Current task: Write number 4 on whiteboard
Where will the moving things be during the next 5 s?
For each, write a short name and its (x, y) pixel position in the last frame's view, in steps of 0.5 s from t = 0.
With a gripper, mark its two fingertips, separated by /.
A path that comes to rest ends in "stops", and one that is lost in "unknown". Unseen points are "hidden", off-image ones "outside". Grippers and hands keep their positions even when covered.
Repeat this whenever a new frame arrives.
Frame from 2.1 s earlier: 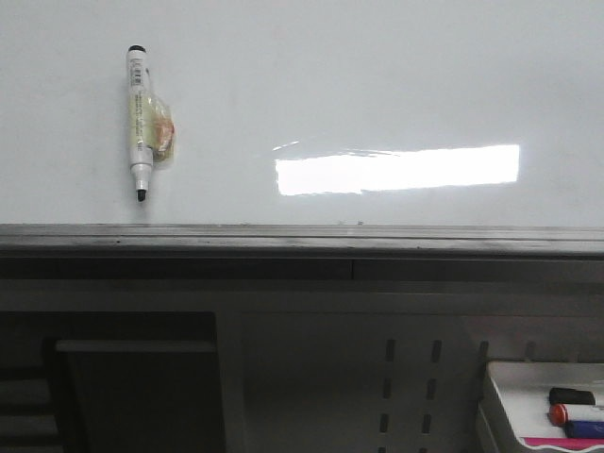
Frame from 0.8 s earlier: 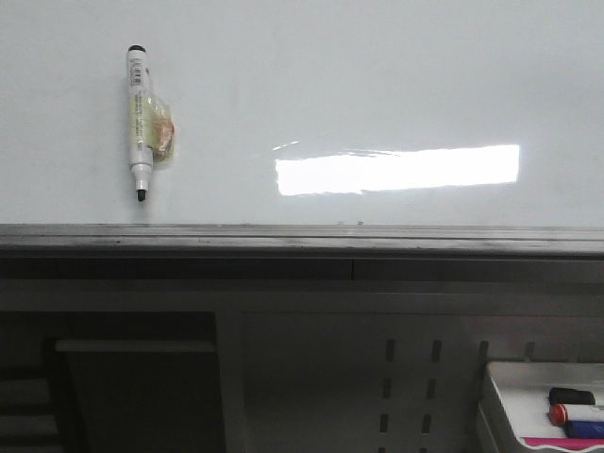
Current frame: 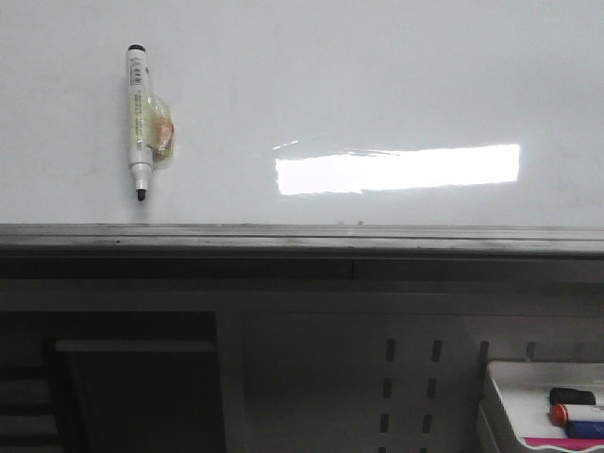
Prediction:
white marker with taped orange magnet: (143, 124) (143, 124) (143, 124) (143, 124) (143, 124) (157, 119) (267, 101) (278, 79) (280, 92) (289, 53) (293, 31)
left black gripper: outside outside outside outside (162, 106)/(189, 148) (176, 126)/(172, 163) (226, 137)/(245, 168) (234, 93)/(251, 148) (234, 100)/(248, 155) (169, 65)/(125, 130) (100, 49)/(0, 104)
right black gripper: outside outside outside outside outside outside outside (315, 45)/(413, 68) (285, 72)/(354, 76) (284, 40)/(334, 42) (283, 23)/(318, 25)

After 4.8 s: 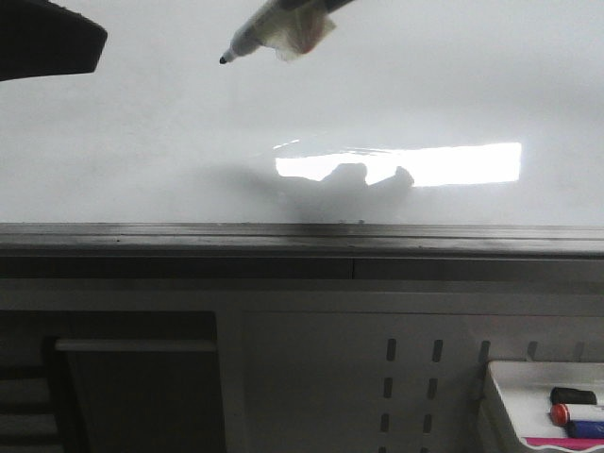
white marker with taped orange magnet: (296, 11) (288, 61) (342, 84) (314, 97) (286, 109) (227, 95) (198, 73) (148, 134) stops
left black gripper: (102, 49)/(0, 104) (97, 50)/(0, 104) (92, 59)/(0, 109) (105, 44)/(85, 101) (119, 28)/(170, 94) (180, 98)/(218, 150) (181, 115)/(195, 130) (167, 88)/(160, 174) (176, 76)/(176, 159) outside outside
right black gripper: (286, 2)/(325, 6) (277, 54)/(309, 53) (331, 77)/(365, 74) (302, 89)/(341, 84) (274, 101)/(316, 93) (207, 76)/(267, 68) (189, 45)/(272, 42) outside outside outside outside

